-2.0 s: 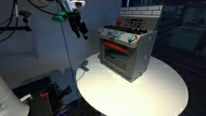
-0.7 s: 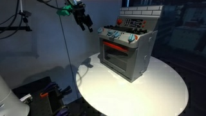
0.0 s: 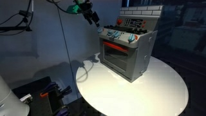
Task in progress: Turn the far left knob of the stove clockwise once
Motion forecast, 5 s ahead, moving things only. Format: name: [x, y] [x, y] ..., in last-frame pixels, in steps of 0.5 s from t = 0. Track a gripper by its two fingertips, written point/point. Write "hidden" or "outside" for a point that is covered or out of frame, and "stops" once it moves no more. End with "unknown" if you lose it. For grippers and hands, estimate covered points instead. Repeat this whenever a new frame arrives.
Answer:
gripper: [98, 27]/[92, 25] [99, 27]/[92, 25] [100, 28]/[93, 26] [100, 31]/[94, 29] [101, 32]/[94, 29] [101, 30]/[95, 28] [101, 30]/[95, 28] [101, 30]/[96, 28] [101, 31]/[97, 29] [101, 31]/[98, 29] [101, 30]/[99, 29]

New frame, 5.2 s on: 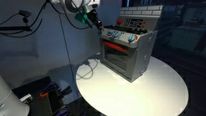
gripper: [101, 30]/[99, 29] [101, 30]/[100, 29] [101, 30]/[100, 29] [101, 30]/[100, 29] [100, 30]/[100, 29] [100, 30]/[100, 29] [100, 30]/[100, 29] [100, 30]/[100, 29] [99, 26]/[99, 21] [96, 26]/[95, 18] [93, 27]/[90, 20]

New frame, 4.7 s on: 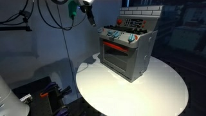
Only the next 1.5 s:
gripper: [95, 27]/[93, 19] [91, 29]/[88, 22] [84, 31]/[81, 25] [79, 29]/[76, 25]

